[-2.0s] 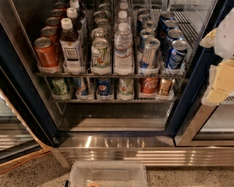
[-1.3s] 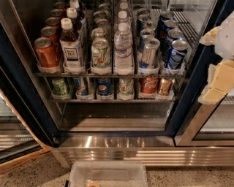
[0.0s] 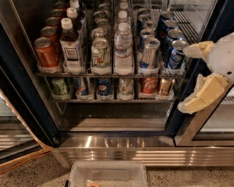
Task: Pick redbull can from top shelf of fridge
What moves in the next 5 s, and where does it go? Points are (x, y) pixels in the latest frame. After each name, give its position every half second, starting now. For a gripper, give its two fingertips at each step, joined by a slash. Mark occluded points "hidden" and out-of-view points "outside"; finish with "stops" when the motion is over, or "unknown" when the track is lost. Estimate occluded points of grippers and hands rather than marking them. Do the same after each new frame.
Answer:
robot gripper: (184, 51)/(179, 107) (184, 58)/(178, 111) (184, 63)/(169, 114) (167, 76)/(144, 126) (164, 75)/(135, 120) (168, 67)/(133, 106) (171, 59)/(132, 91) (164, 59)/(133, 85) (163, 56)/(131, 81) (163, 54)/(131, 76) (159, 56)/(133, 70)

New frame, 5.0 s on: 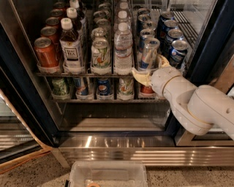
blue and silver Red Bull can: (149, 54) (150, 54) (150, 54) (149, 51) (151, 52) (155, 52) (158, 51) (164, 42) (175, 19) (195, 6) (202, 2)
blue and silver Red Bull can: (146, 46) (145, 45) (145, 45) (144, 43) (143, 45) (143, 47) (146, 48) (148, 53) (150, 55) stops
blue and silver Red Bull can: (147, 37) (148, 37) (149, 36) (149, 35) (149, 36) (149, 37) (150, 38) (150, 41) (150, 45) stops
blue and silver Red Bull can: (143, 30) (143, 30) (143, 30) (142, 28) (143, 29) (144, 30) (144, 31) (144, 33) (144, 37) stops
blue and silver Red Bull can: (142, 23) (142, 23) (142, 23) (142, 21) (142, 22) (143, 23) (143, 24) (143, 26) (143, 29) stops
robot gripper: (159, 56)/(133, 70) (158, 47)/(134, 62) (158, 39)/(134, 53) (158, 39)/(138, 48) (160, 42)/(141, 49) (164, 43)/(144, 49) (169, 42)/(147, 47) (176, 34)/(151, 39) (192, 8)/(159, 15) (211, 2)/(178, 4) (218, 0)/(185, 0)

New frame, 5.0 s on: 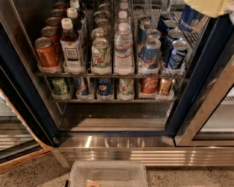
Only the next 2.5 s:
blue and silver Red Bull can: (202, 2) (185, 10) (166, 28) (203, 60) (221, 76) (221, 76)
robot gripper: (218, 0)/(185, 0) (203, 1)/(165, 4) (184, 5)/(142, 17) (219, 37)/(180, 51) (233, 49)/(202, 65) (233, 50)/(202, 65)

